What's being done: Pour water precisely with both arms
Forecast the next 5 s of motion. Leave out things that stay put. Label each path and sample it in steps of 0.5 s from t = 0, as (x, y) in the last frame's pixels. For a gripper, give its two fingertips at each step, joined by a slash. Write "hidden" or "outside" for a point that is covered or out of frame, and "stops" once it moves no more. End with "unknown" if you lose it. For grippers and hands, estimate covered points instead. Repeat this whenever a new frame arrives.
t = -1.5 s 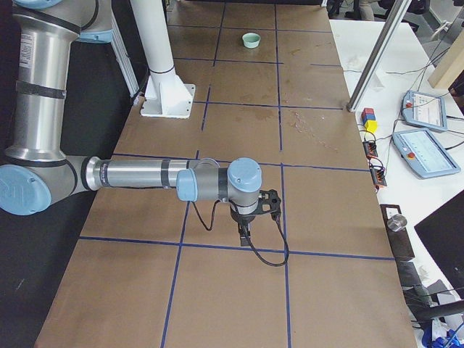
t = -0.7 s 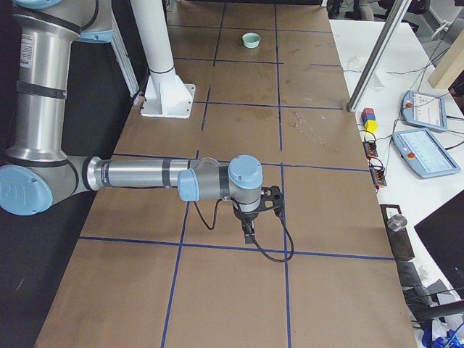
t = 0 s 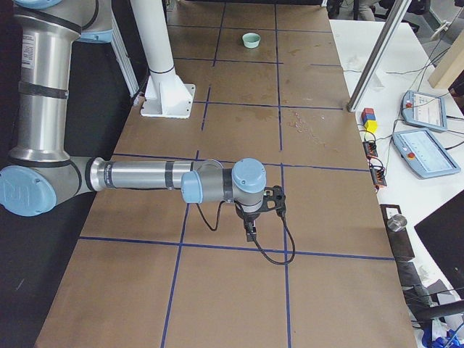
pale green bowl: (251, 41) (251, 41) (251, 41) (251, 41) (251, 41) (258, 44) (265, 47) (264, 67) (260, 88) (258, 94) (255, 101)
robot's left gripper: outside (266, 6)/(263, 11) (258, 23)/(257, 29) (255, 30)/(254, 36) (253, 36)/(253, 37) (255, 39)/(255, 39) (266, 41)/(266, 42) (265, 63)/(265, 64) (260, 86)/(260, 86) (257, 94)/(257, 94) (257, 94)/(257, 96)

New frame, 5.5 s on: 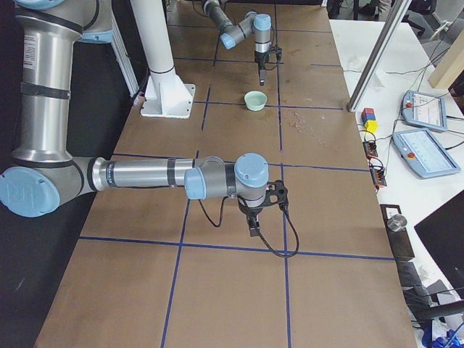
robot's left gripper: (263, 78)/(263, 86) (266, 55)/(265, 63) (266, 50)/(265, 57) stops
robot's right gripper: (249, 207)/(253, 231) (251, 198)/(255, 222) (252, 164)/(253, 186) (245, 156)/(245, 176) (236, 170)/(237, 188) (235, 182)/(236, 201) (236, 188)/(237, 206) (239, 189)/(241, 206) (242, 189)/(244, 207) (245, 187)/(247, 204) (246, 186)/(247, 203)

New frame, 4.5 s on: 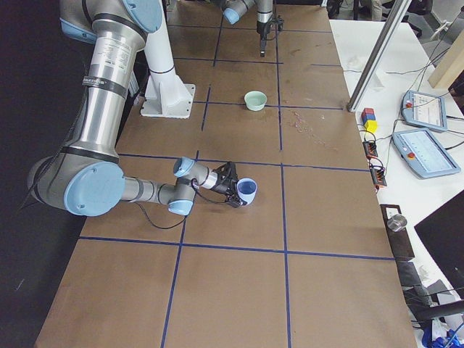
light blue cup: (246, 191) (246, 191) (246, 191) (248, 188) (251, 180) (254, 172) (260, 157) (268, 138) (276, 119) (273, 104) (266, 102)
robot's right gripper: (245, 187)/(247, 204) (246, 186)/(247, 203) (246, 187)/(248, 204) (246, 189)/(248, 206) (249, 189)/(250, 203) (254, 175)/(256, 189) (262, 157)/(266, 168) (269, 138)/(274, 147) (274, 123)/(280, 130) (271, 109)/(276, 112) (264, 107)/(269, 107)

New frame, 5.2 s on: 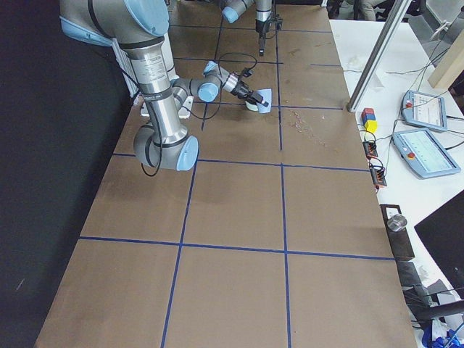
light blue cup: (264, 101) (264, 99) (265, 97) (265, 96) (265, 96) (265, 95) (265, 94) (266, 89) (268, 86) (270, 89) (272, 114)
robot's right gripper: (263, 107)/(268, 106) (263, 106)/(268, 101) (264, 106)/(269, 100) (264, 106)/(270, 99) (264, 105)/(270, 98) (264, 105)/(270, 98) (264, 103)/(270, 96) (266, 97)/(271, 90) (266, 94)/(271, 92) (268, 95)/(271, 98) (272, 113)/(275, 120)

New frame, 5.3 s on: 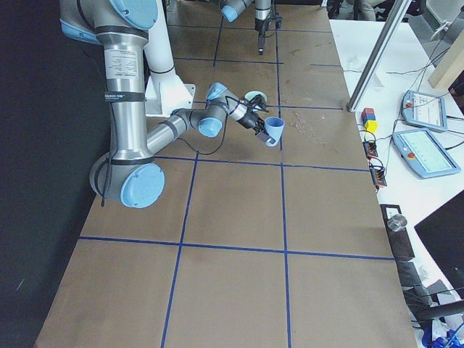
light blue cup: (273, 130) (271, 148) (270, 166) (268, 179) (266, 185) (265, 189) stops
robot's right gripper: (272, 134)/(274, 142) (270, 156)/(273, 167) (270, 169)/(272, 181) (267, 182)/(269, 194) (266, 185)/(268, 197) (263, 190)/(266, 203) (261, 190)/(264, 203) (261, 189)/(264, 203) (258, 188)/(262, 205) (251, 186)/(256, 204) (240, 187)/(246, 206)

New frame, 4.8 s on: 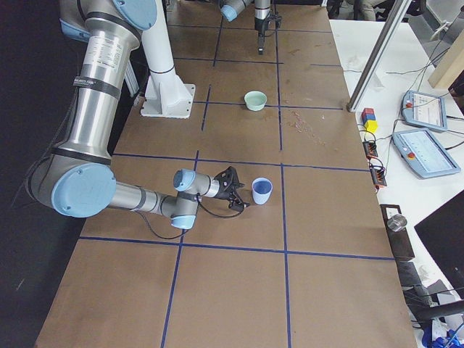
pale green bowl: (255, 101) (255, 101) (255, 101) (255, 101) (255, 101) (255, 101) (255, 101) (255, 101) (254, 102) (259, 91) (266, 75)
robot's left gripper: (264, 48)/(263, 55) (263, 48)/(263, 55) (263, 48)/(262, 55) (261, 50)/(261, 58) (259, 54)/(259, 62) (256, 64)/(257, 72) (256, 80)/(258, 88) (254, 89)/(256, 96) (253, 96)/(254, 98) (258, 92)/(258, 92) (265, 70)/(265, 71)
robot's right gripper: (244, 187)/(249, 205) (237, 190)/(243, 209) (240, 199)/(246, 221) (247, 208)/(253, 231) (250, 209)/(255, 233) (243, 215)/(246, 240) (241, 218)/(244, 244) stops

